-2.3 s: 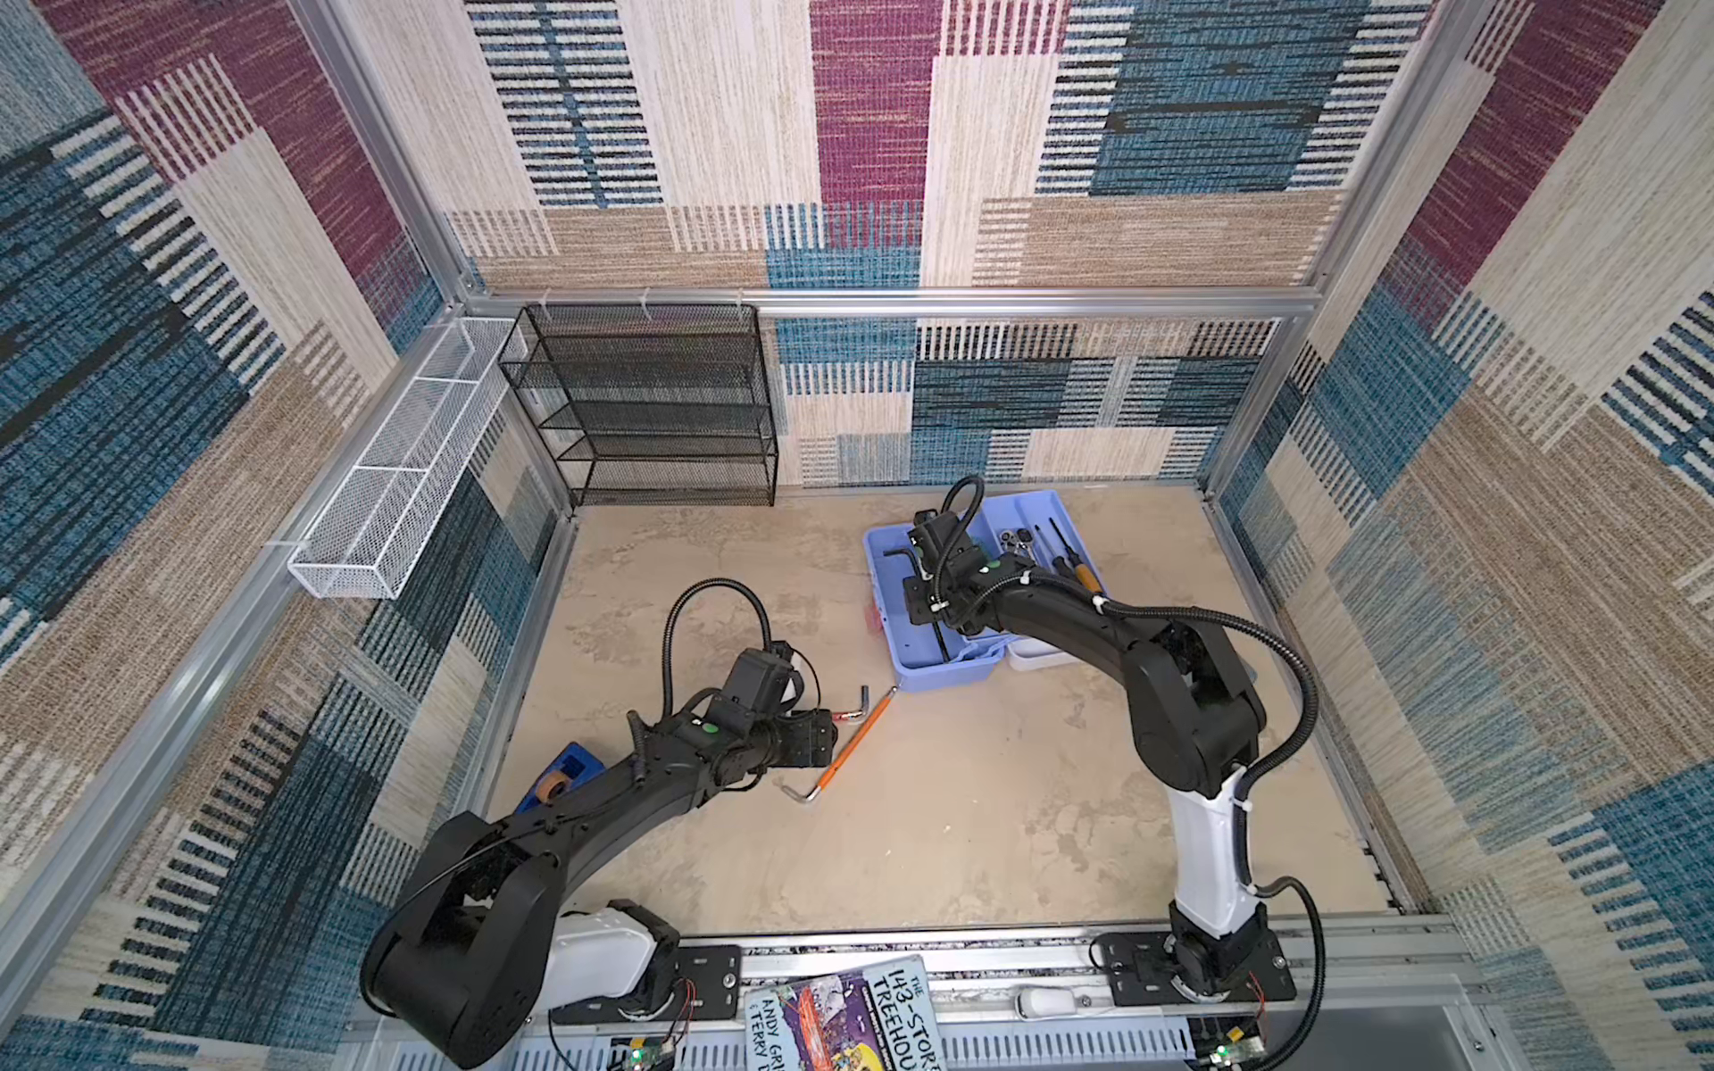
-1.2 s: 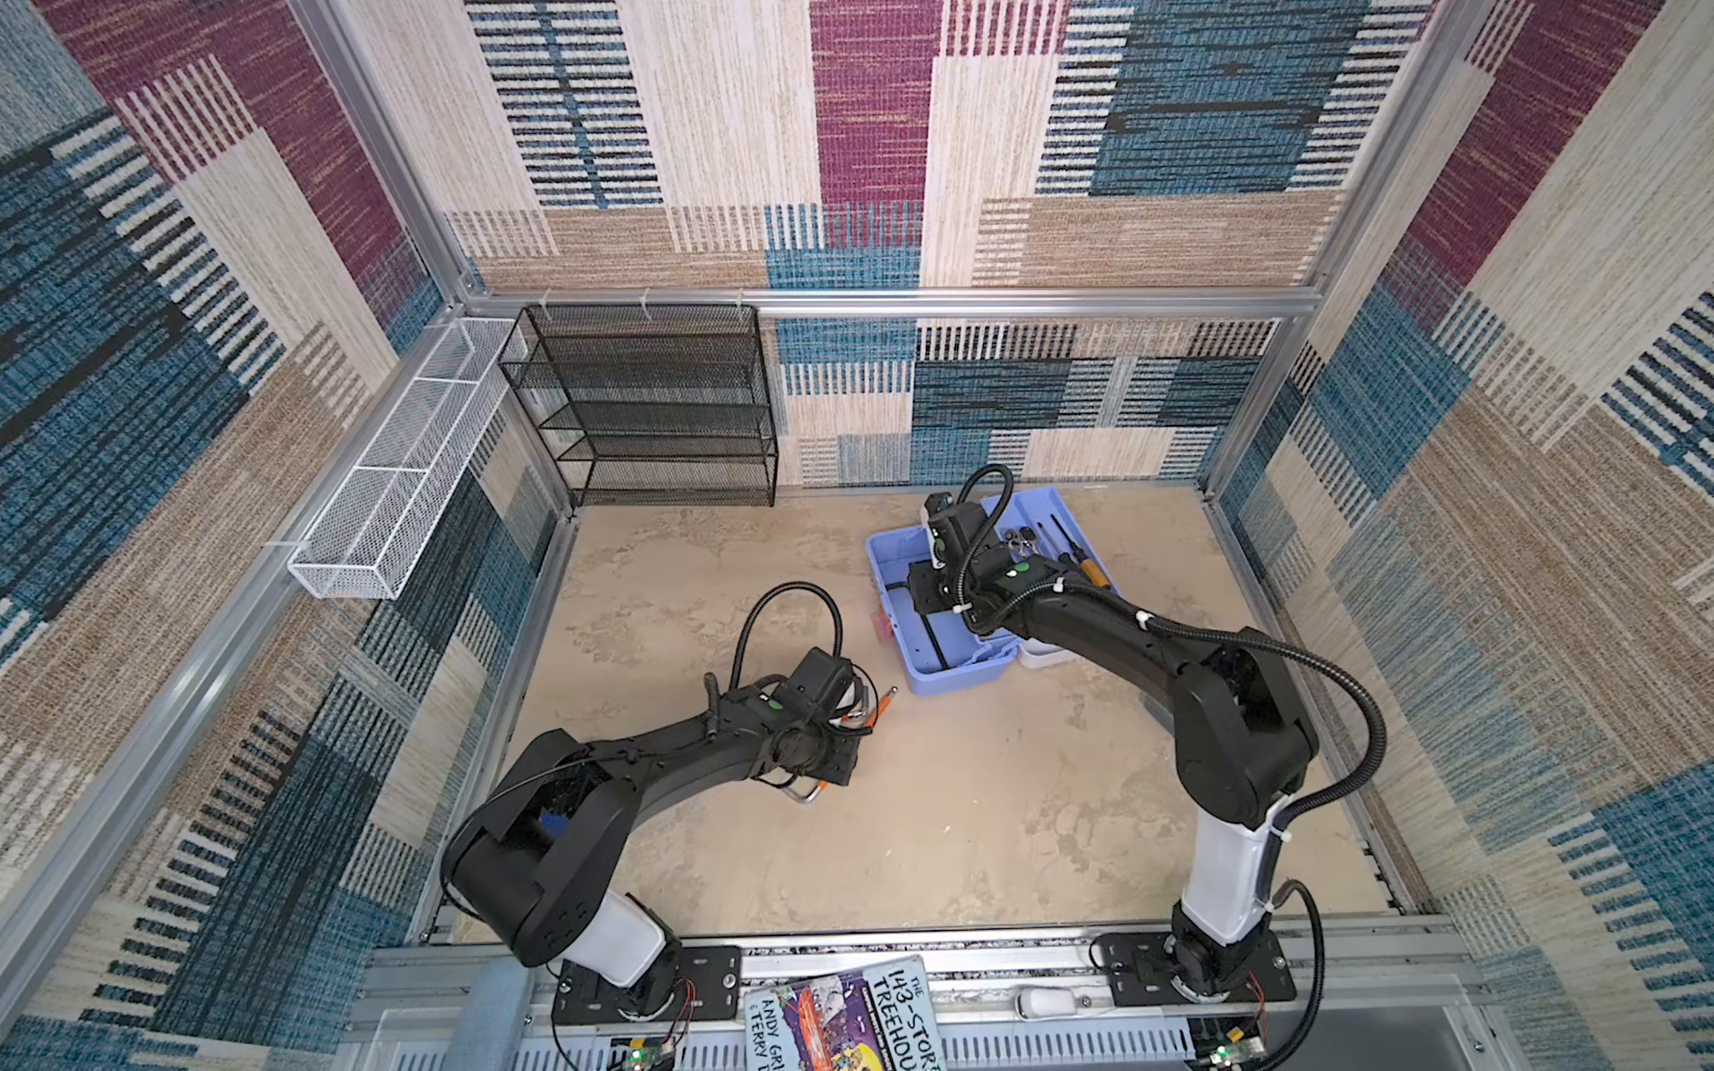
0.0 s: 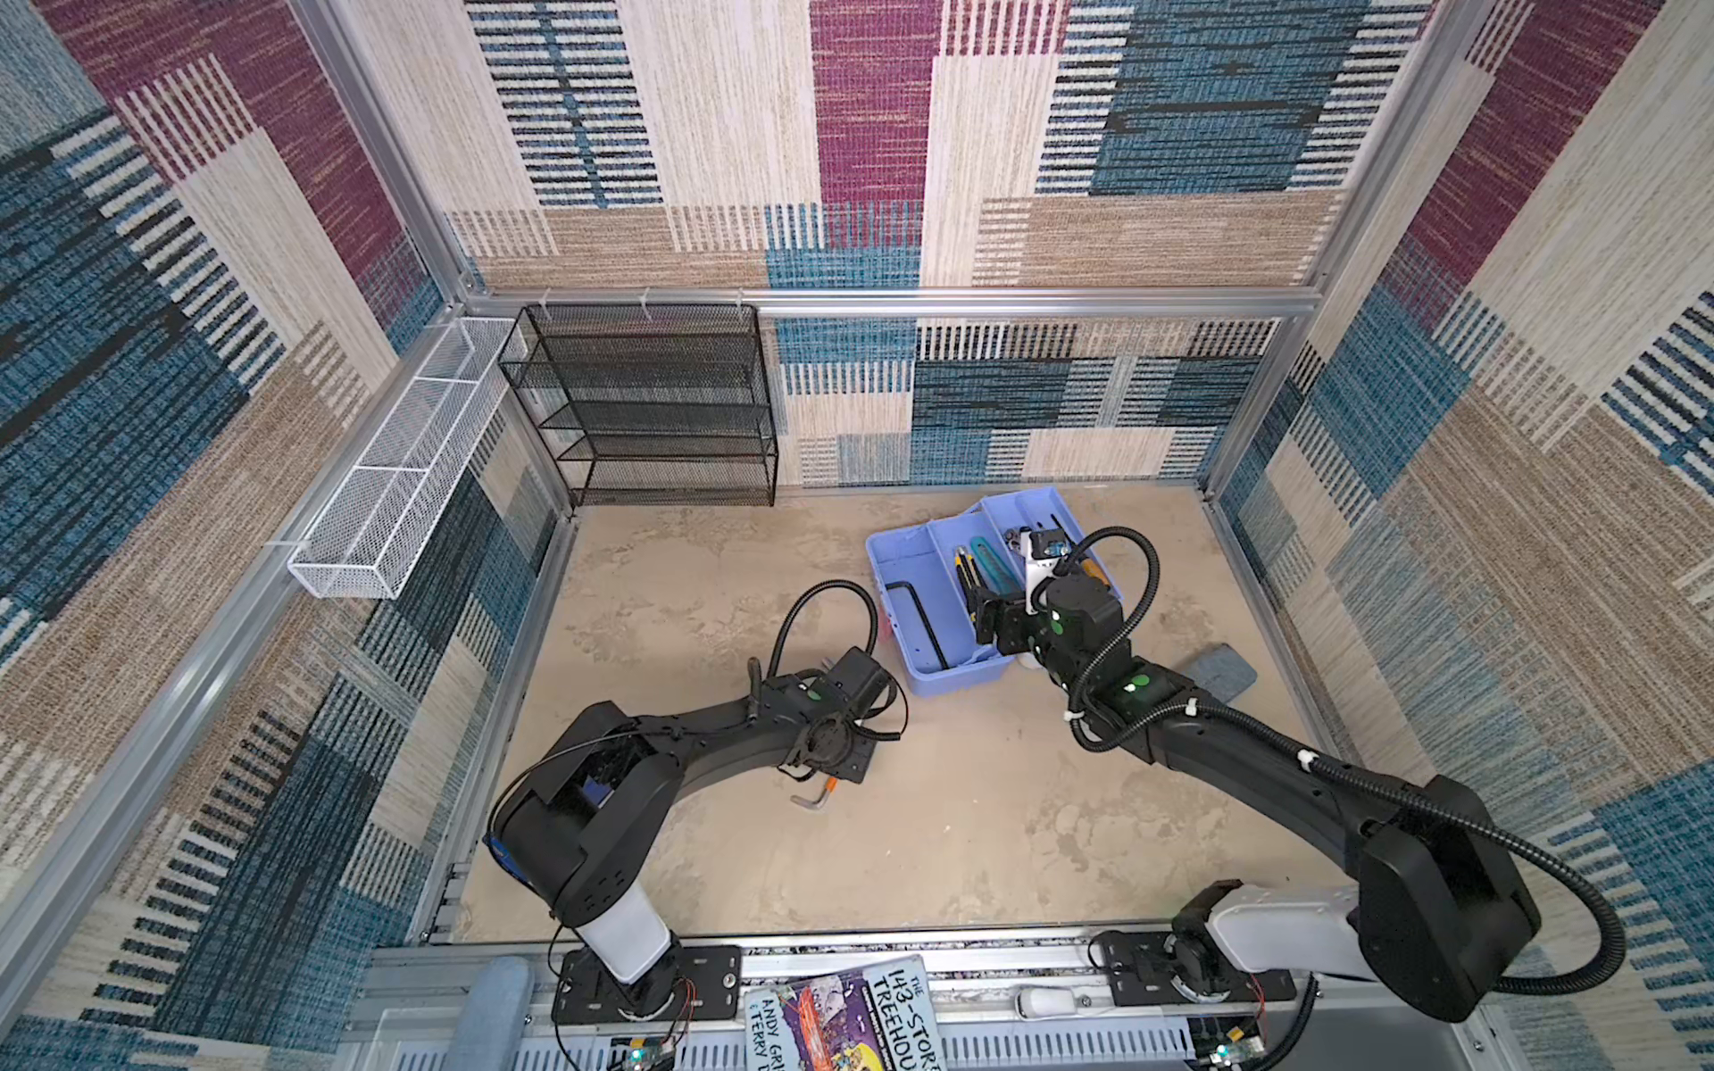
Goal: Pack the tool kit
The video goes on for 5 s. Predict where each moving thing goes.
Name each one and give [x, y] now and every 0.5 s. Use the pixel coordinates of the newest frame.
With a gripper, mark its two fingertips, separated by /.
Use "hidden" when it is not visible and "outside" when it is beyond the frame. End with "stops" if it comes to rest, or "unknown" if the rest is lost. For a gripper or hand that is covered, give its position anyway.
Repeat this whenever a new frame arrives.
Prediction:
orange hex key: [849, 750] [853, 745] [859, 725] [865, 702] [905, 627] [921, 601] [921, 602] [919, 610] stops
robot's left gripper: [843, 757]/[849, 759] [851, 752]/[857, 755] [850, 747]/[856, 749] [862, 710]/[868, 711] [907, 636]/[913, 635] [918, 603]/[922, 599] [925, 592]/[929, 589] [914, 610]/[934, 593] [894, 612]/[932, 590] [815, 666]/[867, 660] [779, 711]/[832, 710]
robot's right gripper: [973, 589]/[1036, 580] [1001, 602]/[1070, 594] [1034, 615]/[1104, 610] [1039, 624]/[1109, 619] [1035, 631]/[1103, 626] [1042, 638]/[1109, 636] stops

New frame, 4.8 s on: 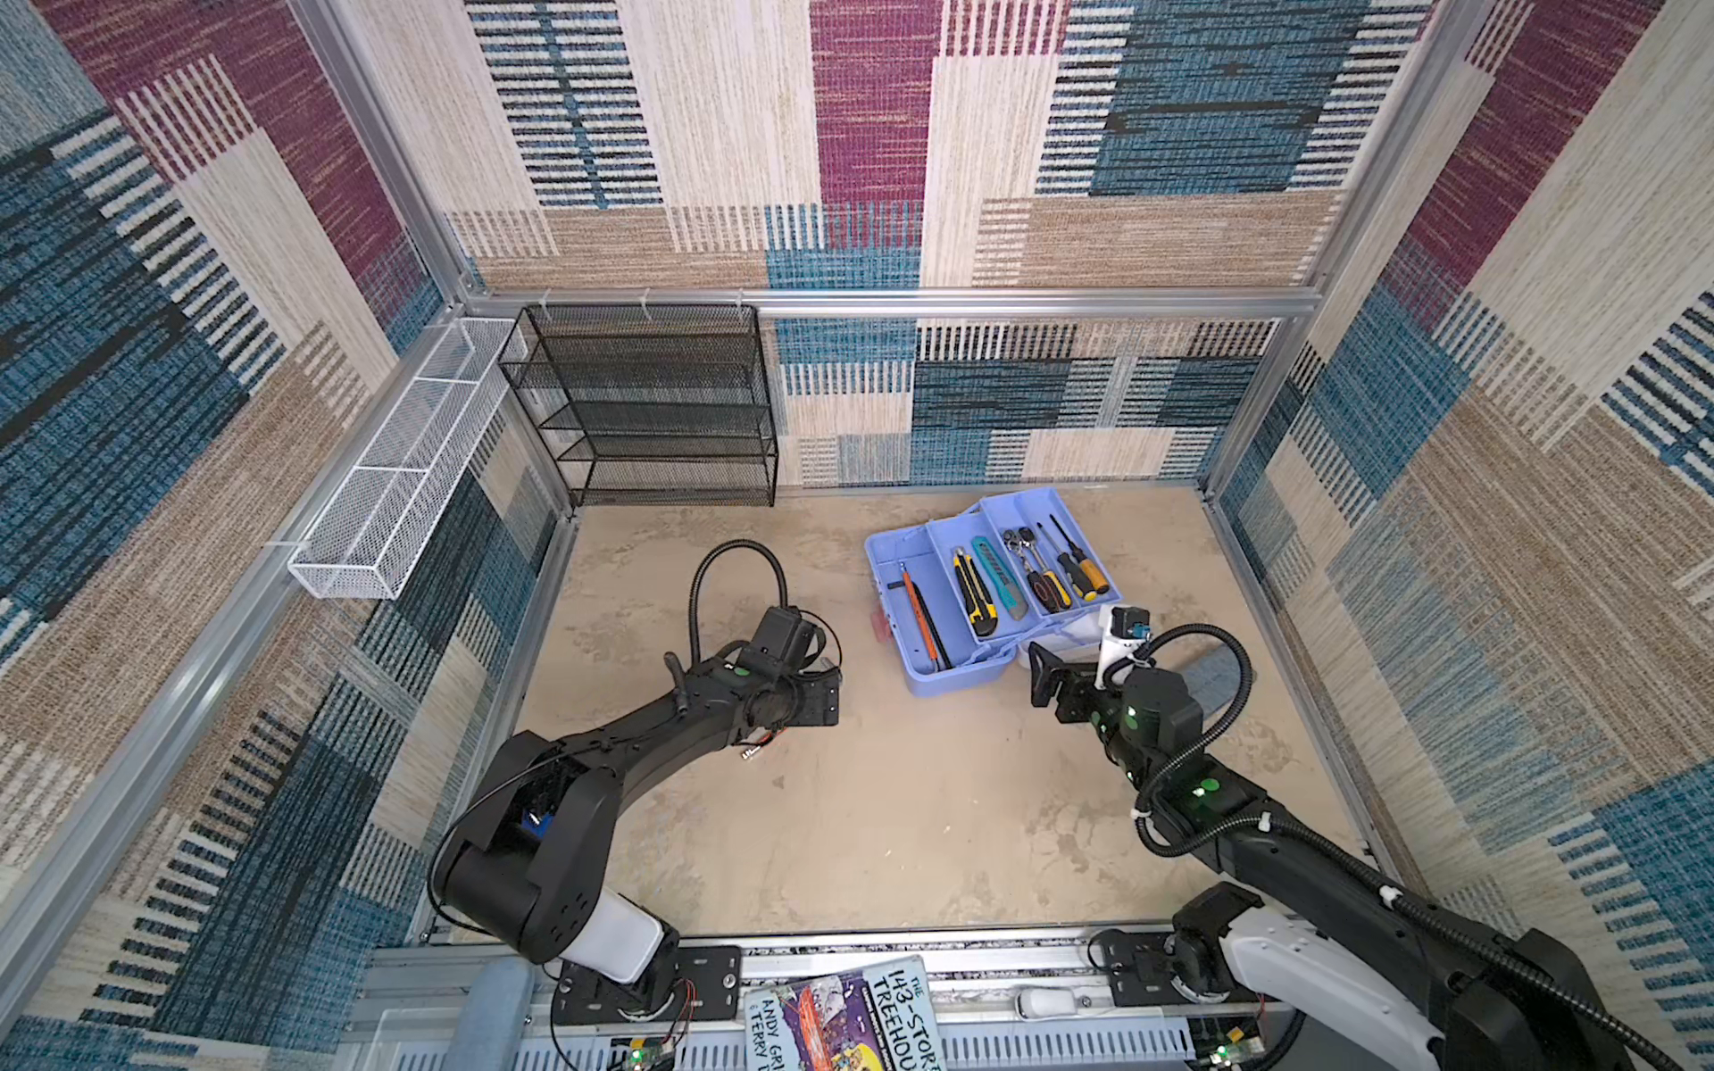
red hex key: [795, 712] [812, 720] [828, 729] [837, 734] [836, 734] [838, 747] [845, 725] [883, 647] [912, 608] [920, 612] [924, 619]
robot's left gripper: [779, 700]/[834, 699] [790, 722]/[838, 722] [830, 730]/[872, 731] [828, 722]/[865, 722] [838, 722]/[843, 722] [839, 729]/[845, 729] [842, 708]/[849, 708] [882, 623]/[888, 623] [914, 590]/[920, 588] [919, 599]/[925, 596] [909, 603]/[937, 592]
robot's right gripper: [1033, 645]/[1100, 644] [1032, 645]/[1099, 644] [1029, 646]/[1095, 645] [1030, 643]/[1097, 641] [1031, 650]/[1097, 649] [1032, 646]/[1099, 645] [1036, 636]/[1103, 634] [1056, 622]/[1122, 623] [1061, 622]/[1126, 624] [1065, 622]/[1129, 625] [1094, 598]/[1159, 608]

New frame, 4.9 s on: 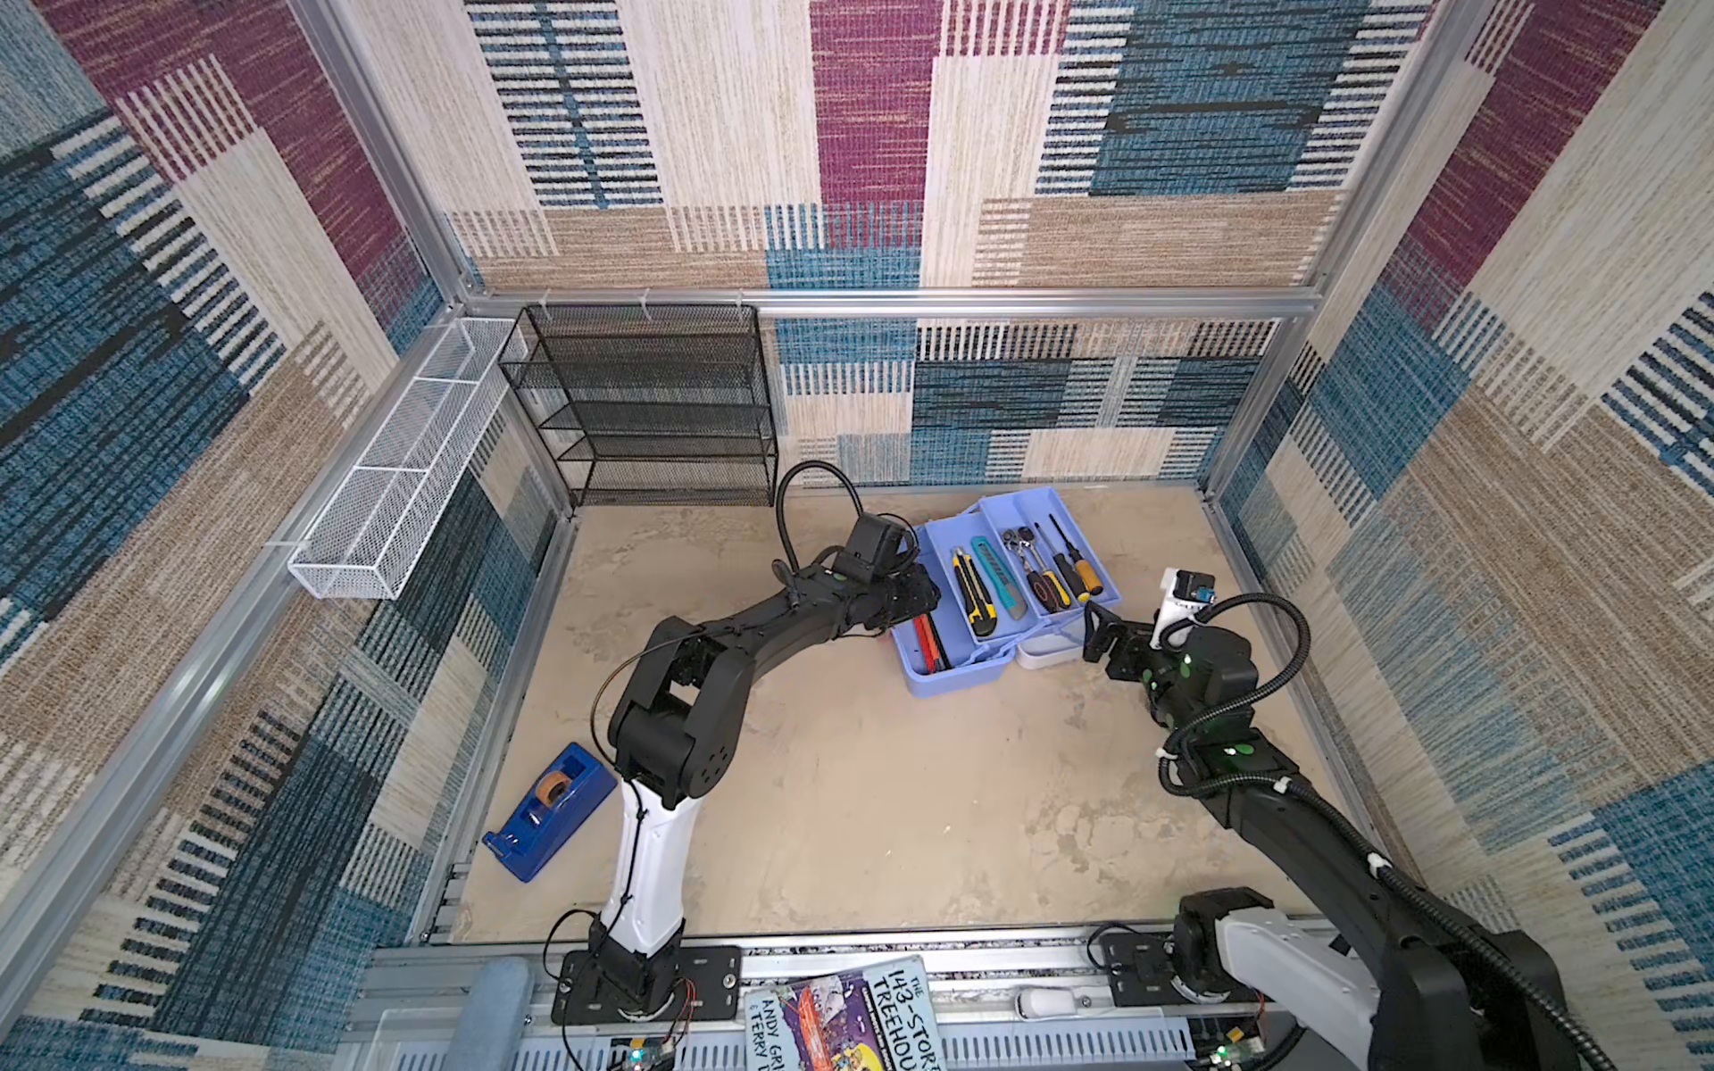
robot's left gripper: [911, 603]/[938, 592] [894, 605]/[925, 595] [879, 645]/[911, 638] [897, 651]/[922, 646] [901, 658]/[921, 654] [900, 659]/[921, 655] [905, 665]/[924, 662] [908, 682]/[927, 680] [906, 686]/[920, 685] [902, 691]/[913, 690] [896, 695]/[910, 694]
robot's right gripper: [1088, 604]/[1153, 612] [1100, 584]/[1160, 594] [1082, 574]/[1135, 578] [1062, 569]/[1105, 568] [1055, 576]/[1093, 574] [1064, 566]/[1110, 567] [1055, 573]/[1092, 573] [1043, 595]/[1082, 594] [1067, 577]/[1117, 579] [1059, 585]/[1104, 586] [1058, 586]/[1095, 591]

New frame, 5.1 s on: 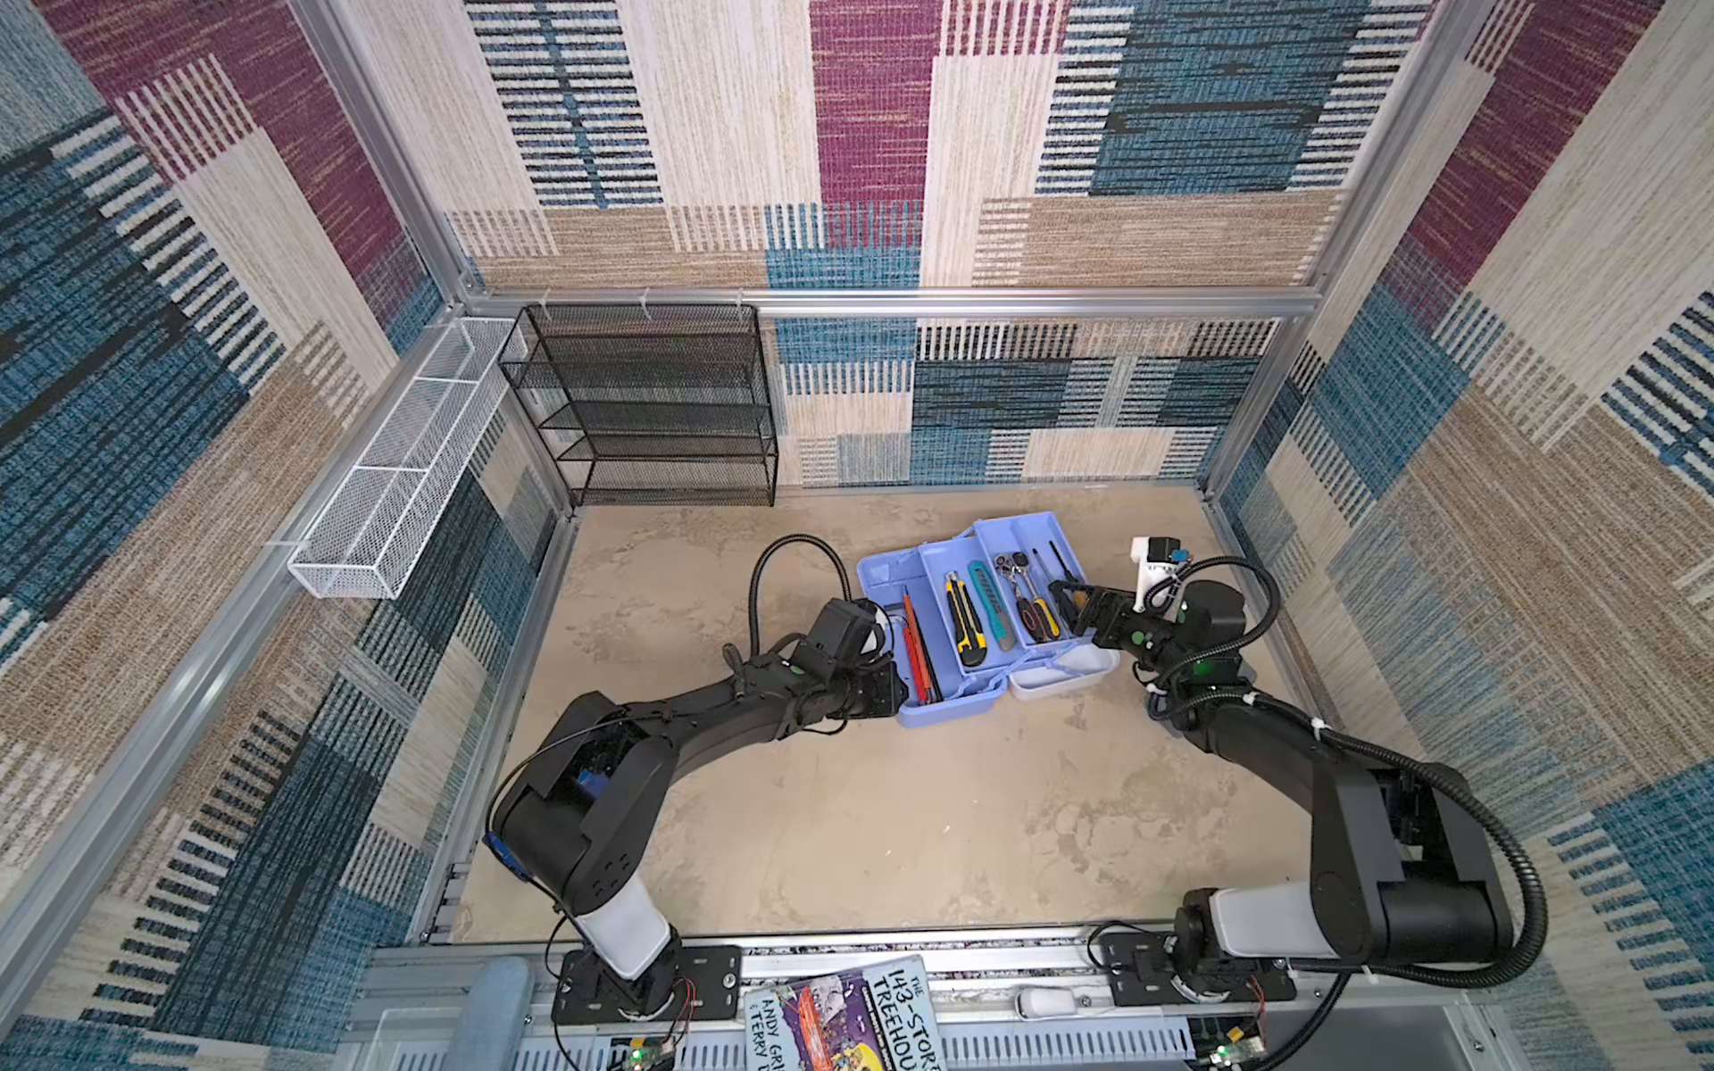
robot's left gripper: [894, 697]/[909, 696] [895, 696]/[909, 695] [894, 696]/[910, 695] [869, 694]/[898, 692] [878, 624]/[911, 624] [920, 590]/[950, 590] [931, 584]/[961, 585] [935, 584]/[964, 585] [947, 584]/[964, 584] stops
robot's right gripper: [1052, 585]/[1088, 590] [1035, 583]/[1071, 589] [1017, 583]/[1053, 587] [1014, 584]/[1052, 588] [1012, 584]/[1051, 588] [1011, 586]/[1051, 589] [1007, 585]/[1048, 588] [1003, 584]/[1044, 587] [1001, 582]/[1044, 586] [1003, 583]/[1047, 586] [1006, 567]/[1052, 570]

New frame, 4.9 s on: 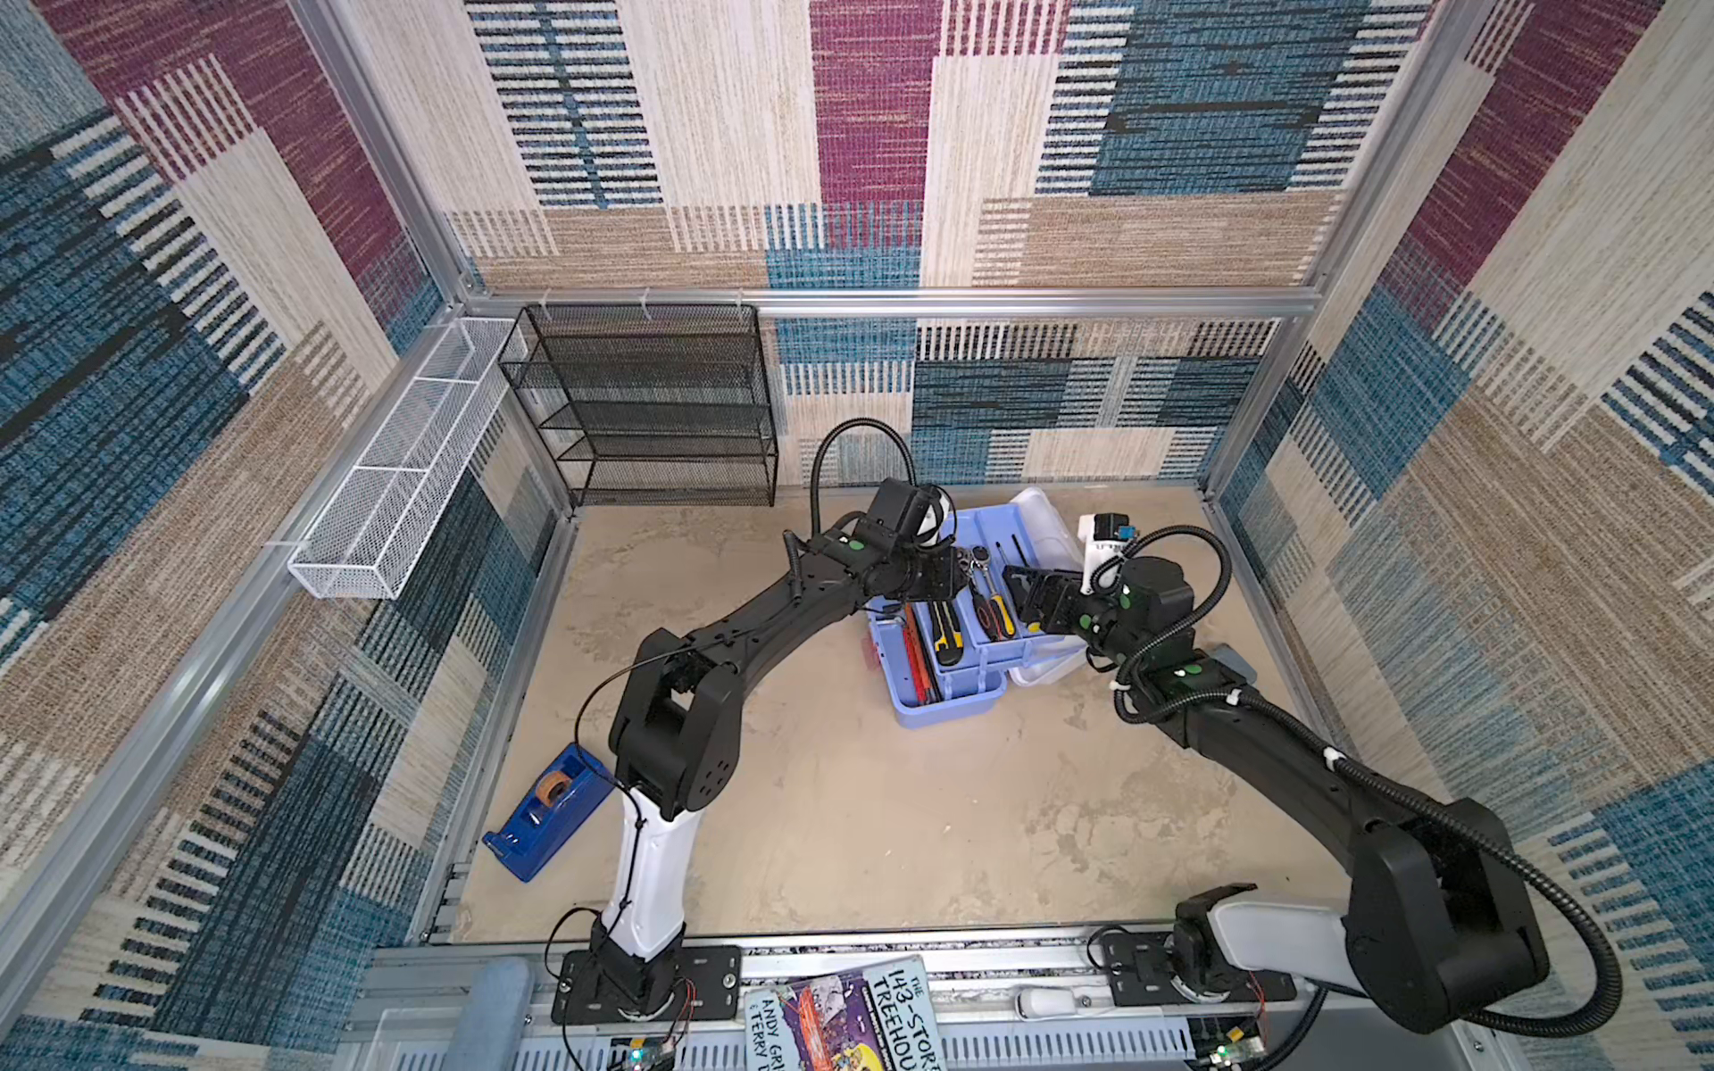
blue toolbox with white lid: [972, 605] [972, 605] [972, 605] [972, 605] [970, 603] [965, 606] [956, 613] [947, 621] stops
robot's left gripper: [949, 583]/[963, 583] [946, 584]/[960, 583] [944, 584]/[957, 583] [943, 585]/[956, 584] [932, 588]/[945, 587] [914, 599]/[928, 598] [877, 625]/[898, 623] [873, 644]/[893, 643] [856, 664]/[887, 664] [833, 686]/[868, 689] [830, 708]/[866, 716]
robot's right gripper: [1005, 570]/[1051, 573] [1027, 550]/[1086, 554] [1078, 564]/[1137, 575] [1066, 581]/[1113, 593] [1055, 573]/[1087, 582] [1024, 569]/[1053, 570] [1007, 581]/[1037, 586] [968, 585]/[1002, 584] [927, 587]/[959, 579] [931, 606]/[943, 600] [937, 631]/[947, 622]

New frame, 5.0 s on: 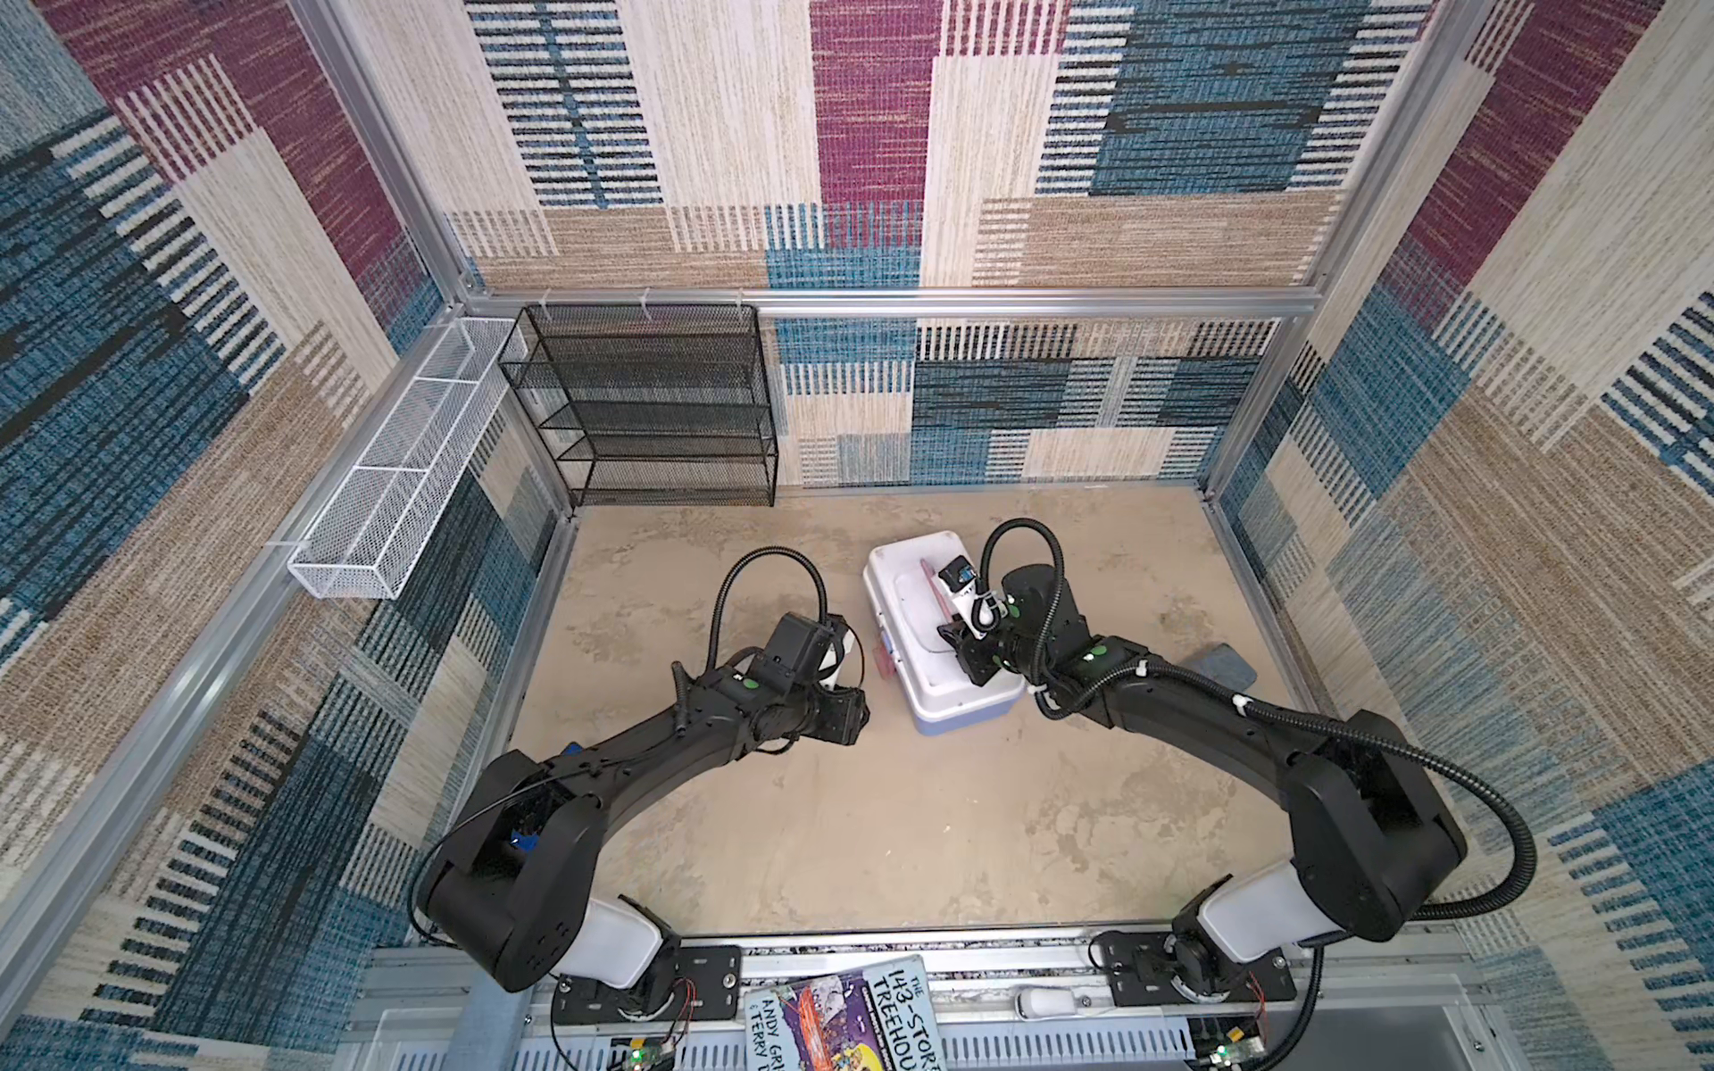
blue toolbox with white lid: [945, 632] [940, 644] [933, 655] [921, 664] [910, 674] stops
robot's left gripper: [831, 709]/[867, 717] [836, 716]/[872, 726] [837, 720]/[872, 731] [830, 736]/[865, 748] [826, 752]/[863, 766] [835, 759]/[884, 783] [830, 755]/[884, 779] [835, 744]/[895, 765] [834, 730]/[895, 749] [834, 717]/[891, 734] [833, 719]/[888, 737]
robot's right gripper: [938, 632]/[947, 623] [942, 644]/[949, 636] [939, 658]/[944, 651] [932, 670]/[940, 658] [934, 669]/[957, 640] [941, 659]/[978, 627] [944, 653]/[984, 624] [946, 655]/[986, 626] [944, 657]/[984, 628] stops

